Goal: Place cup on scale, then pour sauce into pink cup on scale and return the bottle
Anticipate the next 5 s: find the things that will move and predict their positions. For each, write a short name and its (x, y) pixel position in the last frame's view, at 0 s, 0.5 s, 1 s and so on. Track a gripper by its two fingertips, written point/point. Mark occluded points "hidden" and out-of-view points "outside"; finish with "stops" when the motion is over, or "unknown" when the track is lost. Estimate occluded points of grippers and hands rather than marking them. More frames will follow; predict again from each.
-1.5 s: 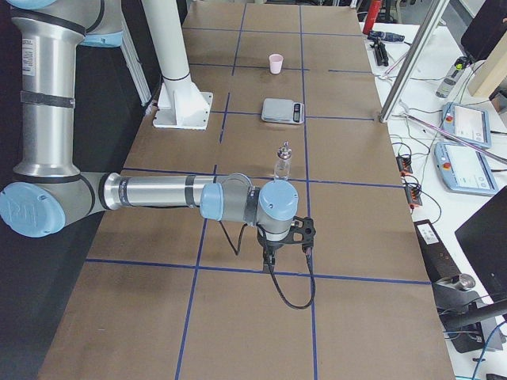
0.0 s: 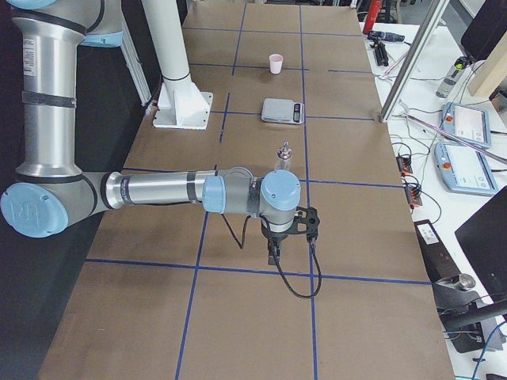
robot's left gripper: outside outside/(291, 2) (287, 12)/(286, 17) (280, 30)/(281, 35) (276, 39)/(278, 45) (277, 47)/(279, 53) (276, 50)/(278, 57) (276, 54)/(277, 62) (276, 57)/(276, 63) (276, 60)/(276, 61) (275, 54)/(275, 54)
robot's right gripper: (274, 230)/(273, 258) (274, 230)/(273, 258) (274, 229)/(274, 257) (276, 227)/(275, 255) (277, 226)/(278, 254) (279, 223)/(280, 251) (279, 223)/(281, 251) (280, 223)/(281, 251) (280, 223)/(281, 251) (280, 223)/(281, 251) (284, 214)/(286, 241)

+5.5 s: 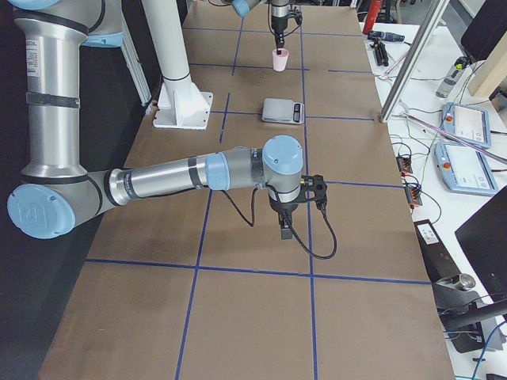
pink cup: (280, 60) (282, 77) hidden hidden hidden (279, 100) stops
robot's left gripper: (280, 56)/(280, 56) (283, 73)/(283, 73) (280, 90)/(280, 90) (279, 94)/(279, 95) (278, 91)/(281, 96) (281, 75)/(286, 83) (284, 48)/(285, 56) (288, 32)/(287, 39) (294, 18)/(289, 26) (300, 2)/(291, 12) outside
robot's right gripper: (283, 207)/(286, 234) (284, 196)/(285, 223) (285, 192)/(285, 218) (285, 183)/(284, 208) (283, 169)/(281, 193) (276, 145)/(272, 166) (272, 126)/(267, 144) (264, 127)/(260, 145) (262, 137)/(259, 153) (261, 145)/(259, 161) (263, 155)/(262, 172)

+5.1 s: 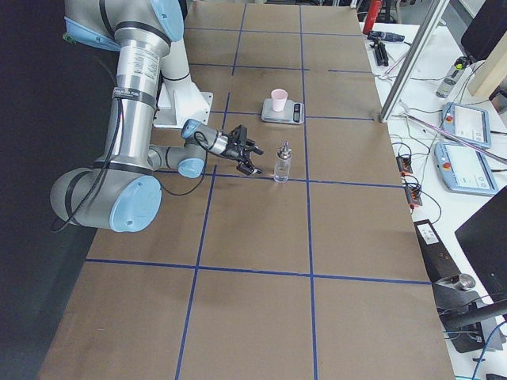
clear glass sauce bottle: (283, 164) (283, 164) (283, 164) (283, 164) (283, 164) (283, 164) (283, 164) (283, 164) (284, 163) (286, 149) (288, 136)
robot's right gripper: (263, 155)/(262, 172) (265, 156)/(264, 173) (267, 159)/(266, 176) (267, 157)/(268, 173) (269, 158)/(269, 173) (275, 159)/(276, 173) (279, 160)/(280, 174) (285, 160)/(285, 174) (289, 161)/(290, 173) (294, 144)/(296, 154) (294, 129)/(297, 139)

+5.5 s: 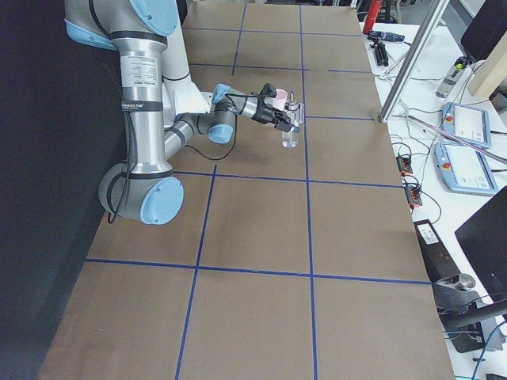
clear glass sauce bottle: (291, 123) (289, 116) (287, 110) (286, 107) (288, 107) (289, 106) (289, 105) (291, 103) stops
robot's right gripper: (296, 124)/(299, 131) (297, 118)/(301, 121) (292, 112)/(297, 112) (290, 113)/(294, 109) (292, 111)/(296, 105) (294, 110)/(297, 101) (295, 110)/(297, 99) (297, 108)/(300, 96) stops

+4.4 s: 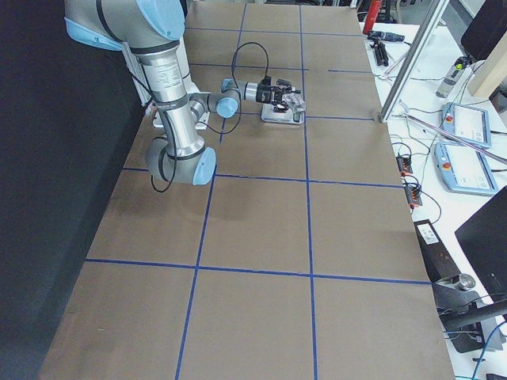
clear glass sauce bottle: (293, 101) (293, 101) (293, 101) (292, 102) (290, 102) (289, 103) (287, 104) (286, 107) (285, 110) (290, 122) (297, 136)
robot's right gripper: (298, 107)/(301, 94) (298, 107)/(301, 94) (298, 107)/(301, 94) (298, 108)/(300, 95) (296, 107)/(299, 95) (295, 107)/(297, 95) (293, 109)/(295, 100) (291, 108)/(294, 104) (291, 112)/(293, 114) (297, 125)/(299, 133) (305, 134)/(303, 146)

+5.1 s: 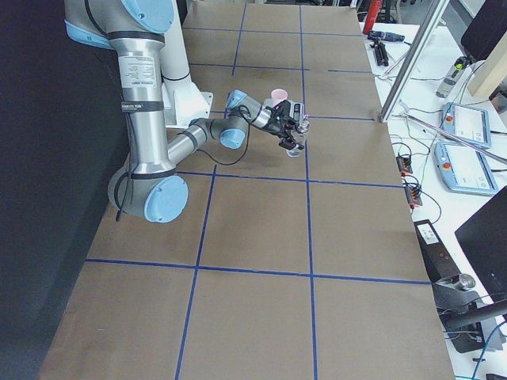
clear glass sauce bottle: (298, 138) (298, 148) (298, 157) (294, 159) (290, 162) (286, 163) (285, 163) stops
robot's right gripper: (304, 136)/(303, 148) (304, 155)/(302, 166) (305, 157)/(303, 168) (301, 158)/(299, 169) (295, 162)/(293, 173) (293, 163)/(291, 174) (290, 165)/(288, 175) stops

